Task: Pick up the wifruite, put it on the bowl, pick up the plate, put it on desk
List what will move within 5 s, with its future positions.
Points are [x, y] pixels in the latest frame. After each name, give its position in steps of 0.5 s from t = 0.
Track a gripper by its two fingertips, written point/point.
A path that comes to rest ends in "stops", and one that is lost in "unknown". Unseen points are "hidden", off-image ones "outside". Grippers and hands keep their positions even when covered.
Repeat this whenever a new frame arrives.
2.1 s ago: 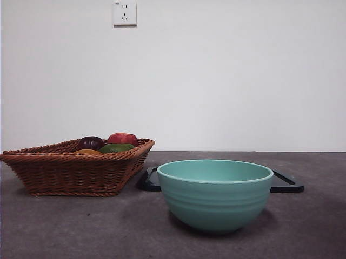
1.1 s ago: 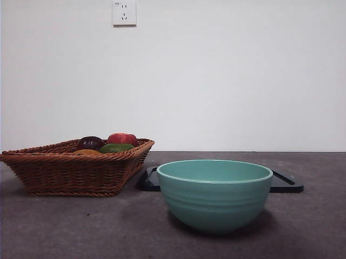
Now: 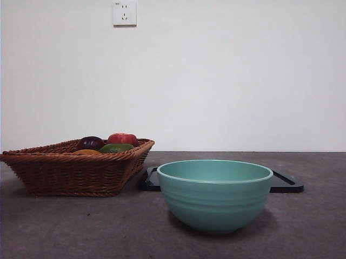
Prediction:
orange fruit: [86, 162] [86, 162] [86, 162] [86, 162] [114, 120] [152, 62] [205, 140] [209, 188] [216, 195] stops
left gripper: outside outside [33, 44]/[71, 23] [66, 140]/[103, 137] [95, 120]/[133, 112] [133, 70]/[173, 56] [185, 139]/[229, 140] [190, 185]/[231, 186] [192, 172]/[237, 170] outside [9, 36]/[0, 13]

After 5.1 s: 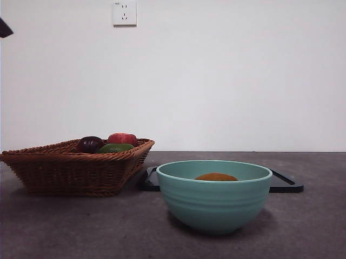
orange fruit: [216, 195] [216, 195] [216, 195] [216, 195] [217, 194] [217, 192] hidden hidden [211, 160] [211, 163] hidden
teal bowl: [215, 195] [215, 195] [215, 195] [215, 195] [216, 194] [209, 163] [199, 122] [204, 138] [208, 160] [208, 163] [208, 163]
right gripper: outside [277, 100]/[316, 131] [260, 132]/[293, 152] [243, 170]/[264, 176] [243, 179]/[254, 182] [237, 151]/[242, 153] [227, 113]/[230, 115] [228, 131]/[231, 132] [231, 153]/[235, 154] [229, 149]/[239, 151] [231, 98]/[249, 104]

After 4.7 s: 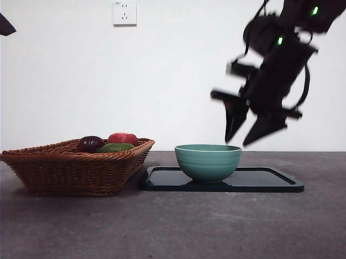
left gripper: [12, 33]/[0, 11] [12, 33]/[0, 11] [12, 33]/[0, 11] [12, 33]/[0, 11] [12, 33]/[0, 11] [11, 34]/[0, 11] [43, 32]/[45, 2] [111, 41]/[132, 9] [173, 87]/[199, 71] [192, 129]/[219, 126] [196, 150]/[222, 150]
right gripper: [227, 142]/[244, 145] [236, 59]/[254, 67] [269, 1]/[287, 15] [286, 3]/[303, 16] [306, 11]/[324, 33] [310, 16]/[328, 38] [310, 16]/[329, 39] [308, 12]/[326, 36] outside outside outside

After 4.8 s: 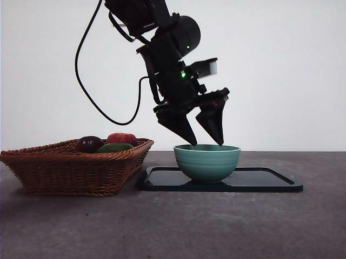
orange fruit: hidden hidden hidden hidden hidden hidden [79, 143] [85, 161] stops
left gripper: [195, 145]/[221, 145] [198, 159]/[223, 159] [196, 160]/[221, 159] [168, 73]/[196, 73] outside outside [66, 141]/[95, 140] [73, 112]/[103, 103] outside outside outside
right gripper: outside outside outside outside outside outside outside outside [291, 20]/[323, 45] [267, 63]/[297, 82] [233, 122]/[261, 133]

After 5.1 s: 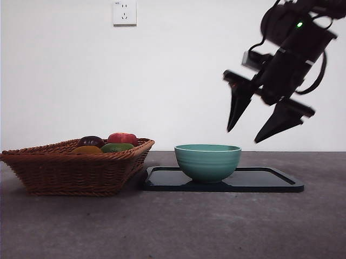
teal bowl: [208, 163] [208, 162] [212, 102] [215, 149] [215, 192] [216, 198] stops
right gripper: [228, 132]/[255, 142] [232, 154]/[236, 155] [241, 94]/[245, 96] [245, 136]/[250, 139] [246, 175]/[251, 177] [236, 126]/[259, 132] [280, 23]/[307, 25] outside outside outside outside

